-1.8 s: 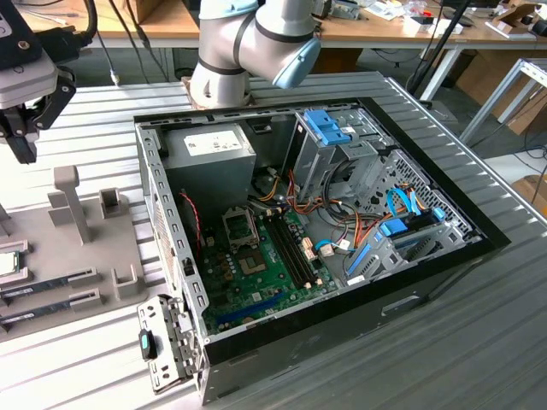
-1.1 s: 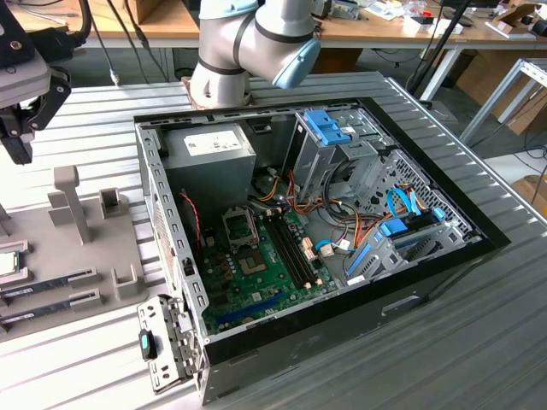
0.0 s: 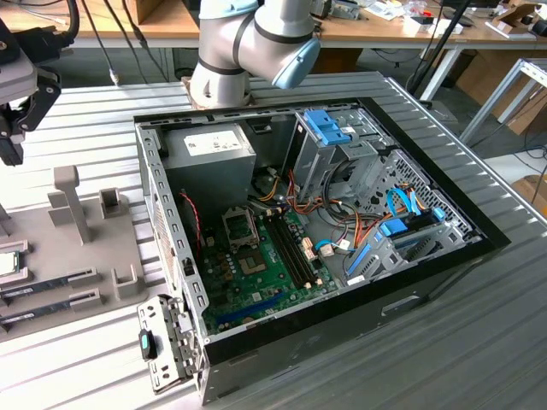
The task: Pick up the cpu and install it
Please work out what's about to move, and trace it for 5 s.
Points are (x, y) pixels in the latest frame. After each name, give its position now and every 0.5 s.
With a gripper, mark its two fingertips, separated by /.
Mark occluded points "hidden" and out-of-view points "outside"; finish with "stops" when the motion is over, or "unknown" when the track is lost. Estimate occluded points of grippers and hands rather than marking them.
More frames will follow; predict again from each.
gripper: (15, 158)/(14, 158) (12, 158)/(11, 159) (9, 159)/(8, 159) (6, 159)/(5, 159) (1, 160)/outside outside outside outside outside outside outside

